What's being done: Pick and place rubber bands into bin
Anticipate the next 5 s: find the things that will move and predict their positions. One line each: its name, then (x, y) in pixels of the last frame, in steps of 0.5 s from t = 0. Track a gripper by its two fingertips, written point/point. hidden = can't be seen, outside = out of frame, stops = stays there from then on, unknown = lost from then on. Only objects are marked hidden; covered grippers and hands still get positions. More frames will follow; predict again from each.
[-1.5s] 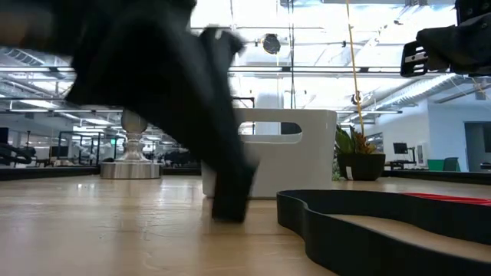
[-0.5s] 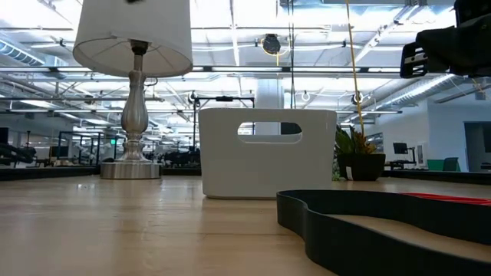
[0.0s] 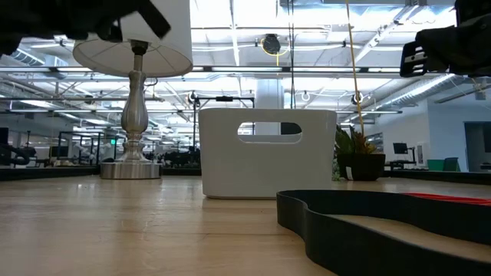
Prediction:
small black rubber band: (154, 19) (209, 51) (263, 84) (262, 126) hidden hidden hidden hidden hidden hidden hidden
robot's left gripper: (143, 0)/(143, 0) (207, 42)/(207, 41) (266, 75)/(266, 75) (268, 122)/(268, 122) (265, 129)/(265, 128) (255, 29)/(252, 26) (140, 9)/(140, 9) (119, 45)/(119, 45) (124, 49)/(124, 49) (135, 67)/(135, 67) (138, 80)/(137, 79)
robot's right gripper: (423, 39)/(423, 39) (419, 40)/(419, 40) (409, 46)/(409, 46) (409, 46)/(409, 46) (409, 46)/(409, 46) (409, 46)/(409, 46) (409, 45)/(409, 45) (410, 49)/(410, 49) (409, 56)/(409, 56) (398, 61)/(398, 61) (394, 56)/(393, 57)

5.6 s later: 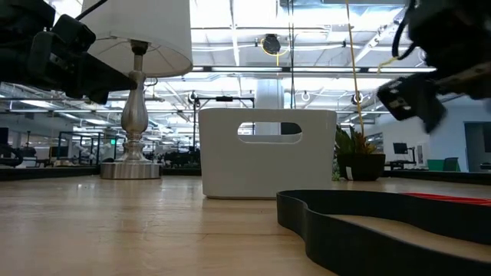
thin red rubber band: (456, 199) (456, 199) (458, 199) (462, 198) (481, 121) (485, 86) (478, 96) (454, 85) (405, 57) (363, 162) (355, 189)
robot's left gripper: (137, 84)/(136, 83) (137, 84)/(136, 83) (137, 85)/(136, 84) (137, 85)/(136, 84) (137, 88)/(136, 87) (137, 88)/(136, 87) (137, 88)/(136, 87) (137, 88)/(136, 87) (137, 88)/(136, 87) (137, 88)/(136, 87) (132, 106)/(132, 105)
robot's right gripper: (486, 111)/(429, 127) outside/(445, 177) outside/(456, 220) outside (460, 43)/(460, 43) outside outside (467, 35)/(467, 35) (406, 7)/(406, 7) outside (322, 45)/(322, 45)

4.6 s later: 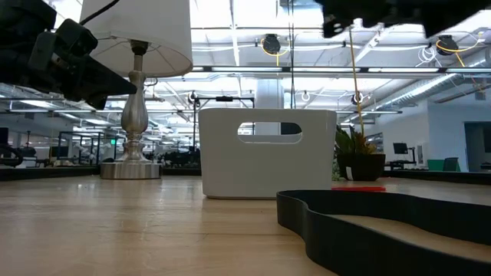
thin red rubber band: (355, 189) (355, 189) (355, 189) (355, 189) (364, 189) (381, 181) (373, 146) (379, 107) (385, 69) (387, 58) (380, 78)
robot's left gripper: (137, 88)/(136, 88) (131, 111)/(130, 110) (132, 107)/(132, 106) stops
robot's right gripper: outside (342, 72)/(342, 72) (375, 146)/(365, 148) (373, 190)/(351, 189) (385, 224)/(378, 223) (388, 180)/(388, 180) (380, 87)/(380, 87) outside outside outside (386, 37)/(386, 37)

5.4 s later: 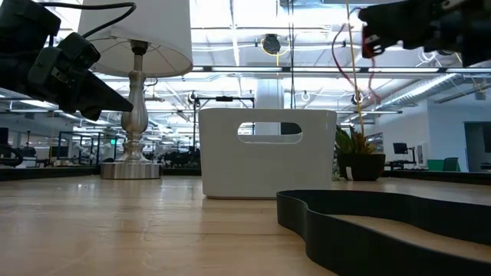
thin red rubber band: (357, 60) (308, 79) (288, 106) (279, 107) (280, 116) (273, 128) (265, 129) (261, 121) (257, 120) (252, 117) (252, 113)
robot's left gripper: (134, 107)/(133, 106) (134, 107)/(133, 106) (133, 108)/(132, 107) (133, 108)/(132, 107) (133, 108)/(132, 107) (134, 106)/(134, 105) (134, 108)/(133, 108) (134, 108)/(133, 107) (139, 88)/(137, 83) (179, 89)/(176, 81) (237, 83)/(238, 76)
robot's right gripper: (364, 13)/(364, 13) (313, 29)/(313, 29) (295, 63)/(295, 63) (300, 51)/(290, 59) (315, 72)/(300, 83) (294, 69)/(283, 77) (283, 113)/(274, 94) (275, 94)/(270, 78) (271, 94)/(268, 80) (268, 84)/(266, 71) (267, 82)/(266, 69)

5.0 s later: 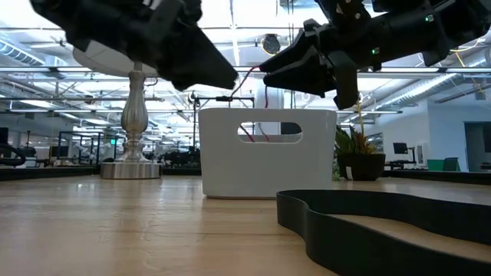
thin red rubber band: (252, 113) (262, 113) (259, 112) (252, 107) (257, 123) (258, 142) hidden hidden hidden hidden hidden
robot's left gripper: (237, 83)/(238, 76) (247, 83)/(251, 78) (240, 85)/(243, 83) (249, 78)/(253, 75) (247, 72)/(247, 72) (252, 109)/(253, 109) (251, 82)/(251, 81) (201, 23)/(201, 22) (181, 38)/(181, 38) (188, 41)/(188, 41) (277, 34)/(275, 31)
robot's right gripper: (267, 82)/(266, 69) (267, 81)/(266, 69) (268, 79)/(266, 67) (270, 75)/(267, 63) (267, 72)/(265, 61) (265, 67)/(265, 56) (282, 70)/(278, 61) (343, 15)/(342, 15) (378, 38)/(378, 38) (386, 47)/(386, 47) (386, 52)/(386, 52)

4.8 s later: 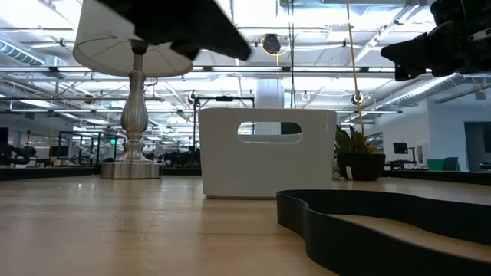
large black rubber band: (399, 230) (399, 230) (399, 230) (389, 213) (326, 129) (262, 44) (263, 79) (263, 114) hidden hidden hidden
robot's left gripper: (251, 50)/(251, 50) (298, 51)/(281, 51) (317, 137)/(266, 167) (316, 218)/(276, 246) (305, 183)/(303, 184) outside (286, 14)/(286, 14) (277, 69)/(277, 69) (274, 95)/(274, 96) (263, 63)/(263, 68) (187, 32)/(187, 32)

